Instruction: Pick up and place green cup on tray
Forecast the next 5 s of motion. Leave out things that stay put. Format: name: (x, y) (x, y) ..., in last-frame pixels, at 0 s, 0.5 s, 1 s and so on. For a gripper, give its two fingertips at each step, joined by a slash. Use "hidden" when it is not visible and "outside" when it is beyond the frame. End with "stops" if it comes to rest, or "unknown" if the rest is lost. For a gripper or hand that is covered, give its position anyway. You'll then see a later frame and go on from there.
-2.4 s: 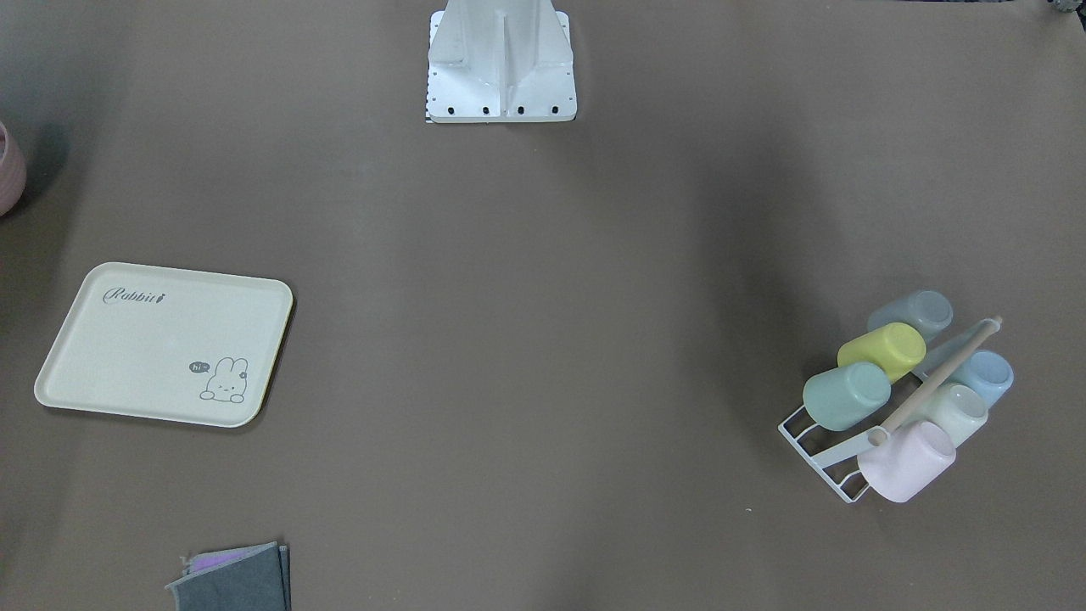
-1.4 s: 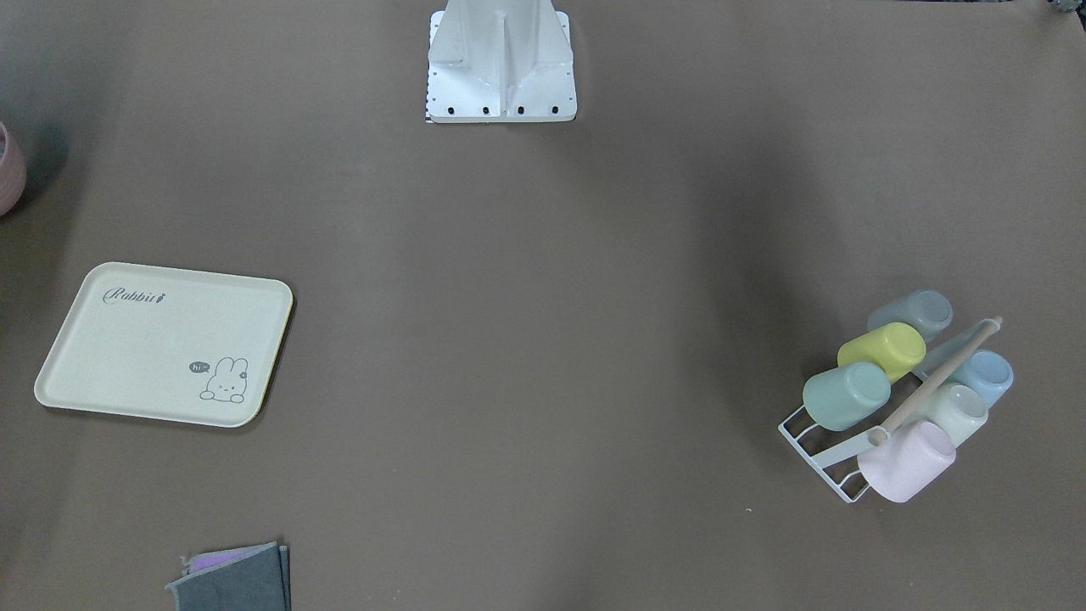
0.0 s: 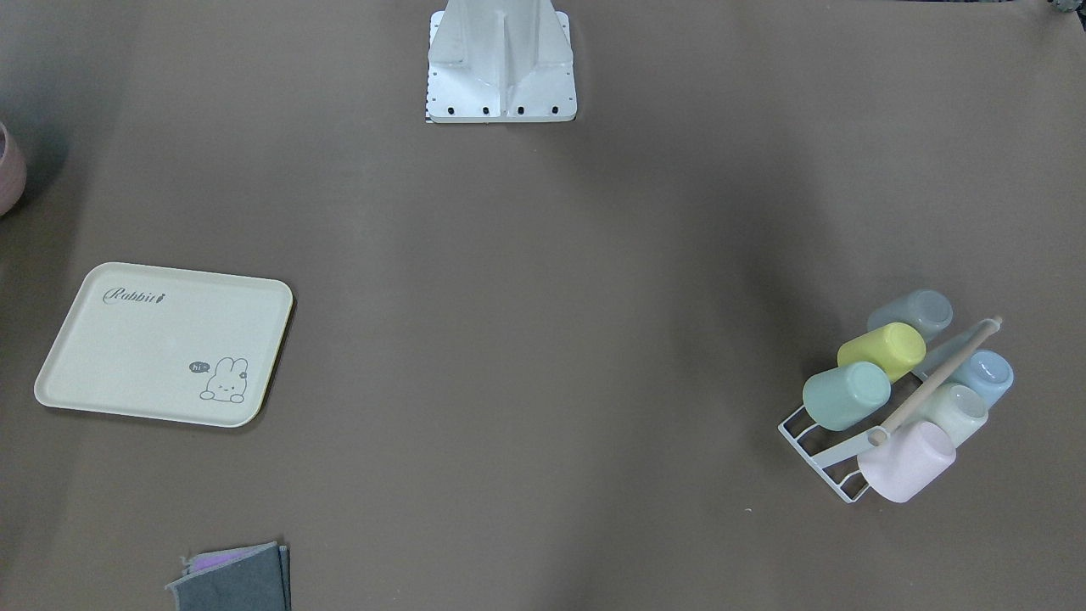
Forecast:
cream rabbit tray: (165, 343) (165, 343) (165, 343) (165, 343) (166, 343) (176, 341) (226, 325) (277, 309) (339, 292) (452, 272) (493, 269)
robot's left gripper: outside outside outside outside/(1066, 286) (973, 325)/(963, 290) (895, 331)/(925, 289) (854, 346)/(896, 303) (835, 368)/(878, 326) (828, 388)/(869, 348) (827, 401)/(869, 362) (832, 414)/(873, 375)
robot's right gripper: outside outside (66, 341)/(2, 336) (84, 349)/(27, 342) (84, 345)/(50, 341) (74, 339)/(71, 338) (82, 331)/(79, 331) (122, 319)/(120, 319) (240, 309)/(237, 309) (357, 288)/(355, 289) (421, 285)/(418, 285)

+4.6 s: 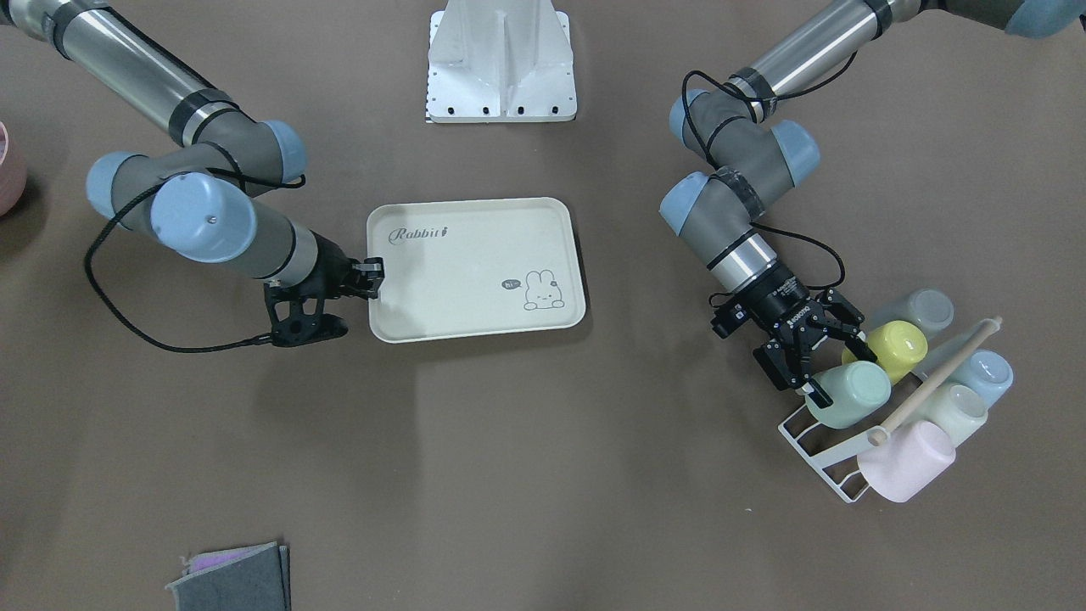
cream rabbit tray: (477, 268) (497, 270) (517, 271) stops
green cup: (847, 395) (848, 395) (849, 394) (850, 393) (850, 392) (850, 394) (852, 394) (862, 387) (867, 367) (868, 341) (843, 305)
robot's left gripper: (829, 404)/(870, 365) (832, 415)/(873, 376) (831, 419)/(872, 379) (832, 420)/(873, 381) (831, 423)/(871, 383) (836, 423)/(868, 393) (835, 421)/(866, 393) (845, 413)/(878, 386) (848, 397)/(886, 371) (846, 370)/(889, 346) (829, 330)/(872, 313)
robot's right gripper: (376, 286)/(373, 287) (427, 284)/(425, 285) (431, 283)/(428, 284) (409, 279)/(386, 282) (270, 273)/(213, 279) outside outside outside stops

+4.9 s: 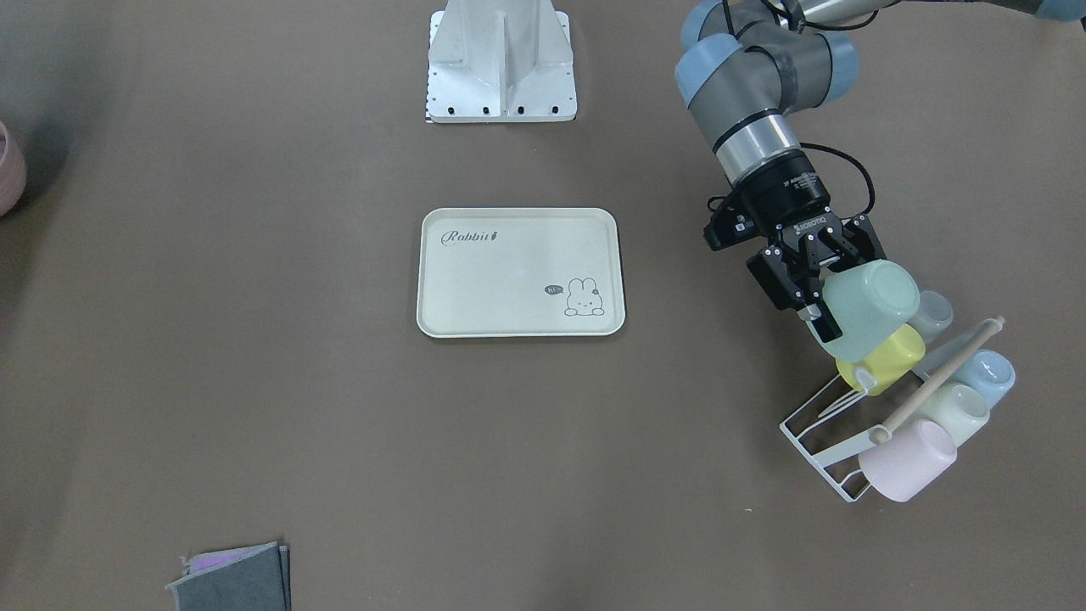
green cup: (864, 309) (770, 291) (677, 274) (597, 254) (532, 232) (519, 238) (518, 251) (517, 256) (518, 254) (529, 253) (541, 251)
robot's left gripper: (835, 337)/(880, 318) (768, 315)/(806, 314) (660, 291)/(677, 302) (557, 244)/(553, 240) (516, 247)/(501, 220) (520, 262)/(504, 231) (514, 276)/(497, 243) (516, 279)/(500, 246) (514, 276)/(498, 242) (536, 278)/(513, 232) (548, 273)/(524, 226)

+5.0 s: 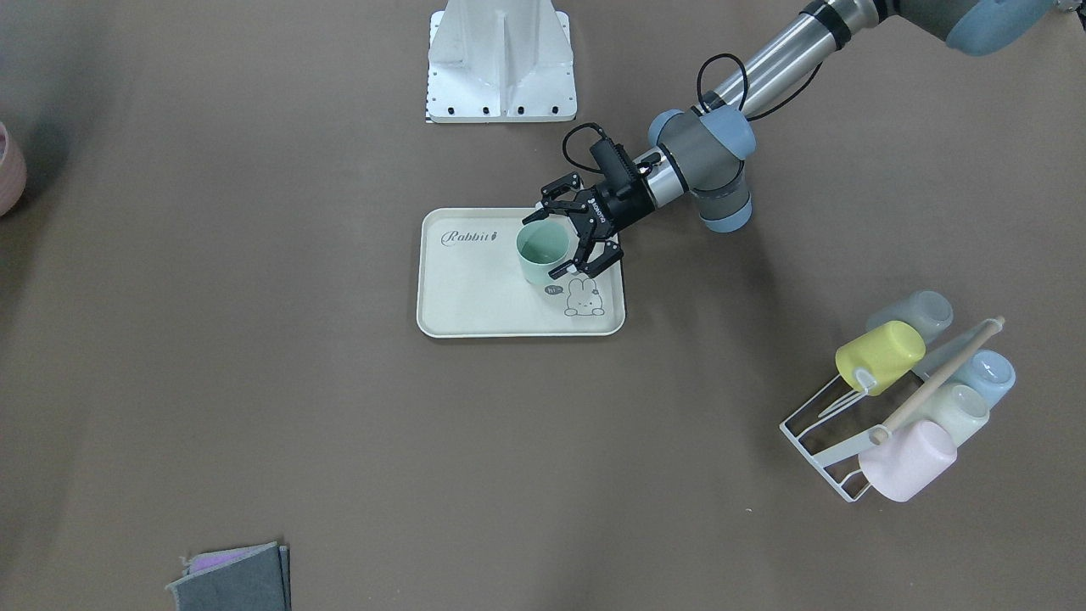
robot's left gripper: (547, 271)/(524, 224) (536, 257)/(510, 209) (603, 320)/(560, 277) (774, 376)/(705, 347) (984, 352)/(883, 339) (1075, 313)/(986, 302) outside/(1053, 260) outside/(1080, 207) outside outside outside

